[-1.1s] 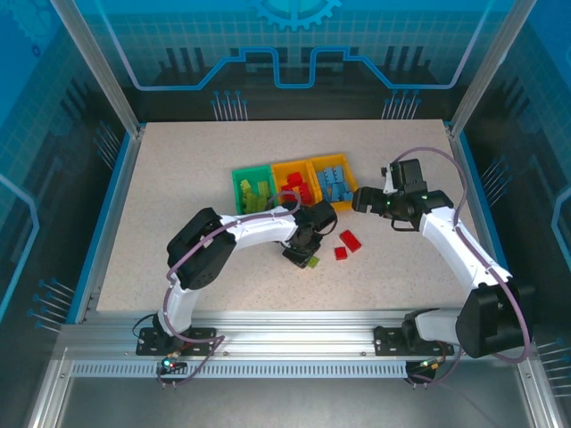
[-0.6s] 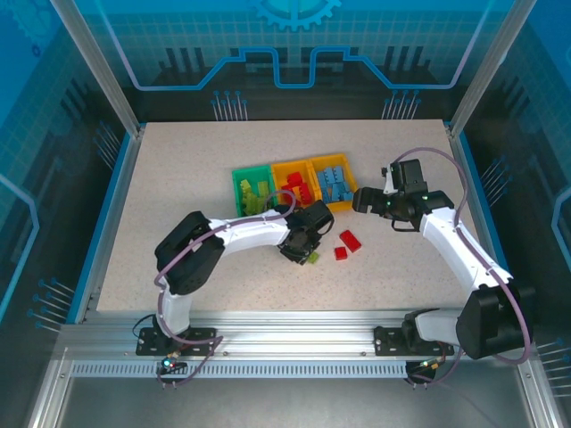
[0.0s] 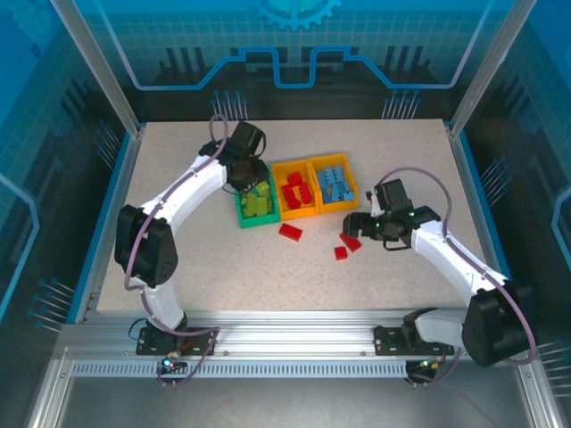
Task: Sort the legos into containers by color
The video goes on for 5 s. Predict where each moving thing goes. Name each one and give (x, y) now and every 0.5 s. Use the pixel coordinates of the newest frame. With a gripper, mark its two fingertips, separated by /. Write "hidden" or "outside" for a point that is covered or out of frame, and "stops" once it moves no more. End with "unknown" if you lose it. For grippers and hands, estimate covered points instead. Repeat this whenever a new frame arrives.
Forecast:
small square red lego brick: (341, 253) hidden hidden hidden hidden (295, 184) (297, 184) hidden (293, 185) (293, 185) hidden
robot's left gripper: (255, 185)/(262, 180) (250, 188)/(260, 184) (232, 191)/(261, 179) (220, 203)/(250, 190) (225, 227)/(255, 217) (248, 243)/(279, 236) (271, 232)/(301, 231) (273, 229)/(302, 233) (271, 232)/(299, 237) (272, 232)/(297, 237) (277, 233)/(295, 235)
robot's right gripper: (348, 227)/(375, 230) (339, 247)/(364, 248) (333, 261)/(356, 259) (333, 254)/(344, 252) (308, 208)/(316, 207) (295, 183)/(306, 183) (291, 184)/(317, 184) (347, 184)/(374, 190) (390, 196)/(418, 208) (389, 216)/(417, 227) (379, 225)/(406, 234)

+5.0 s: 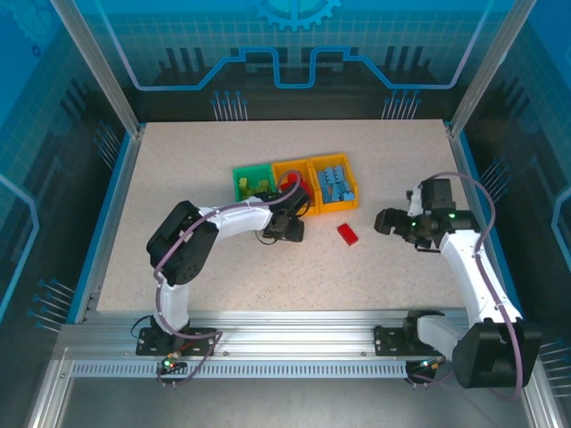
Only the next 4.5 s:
long red lego brick: (347, 235) hidden hidden hidden (306, 194) (294, 197) (297, 202) stops
robot's left gripper: (277, 233)/(295, 235) (288, 176)/(307, 174) (285, 184)/(306, 180) (272, 187)/(301, 181) (235, 219)/(264, 210) (219, 232)/(249, 221) (192, 228)/(224, 219) (167, 219)/(200, 215) (176, 208)/(207, 205) (179, 204)/(209, 200)
robot's right gripper: (380, 225)/(406, 234) (347, 246)/(374, 245) (338, 237)/(360, 232) (343, 233)/(348, 232) (303, 186)/(309, 186) (287, 187)/(309, 188) (329, 190)/(361, 185) (374, 212)/(406, 209) (371, 204)/(401, 201) (370, 203)/(400, 199)

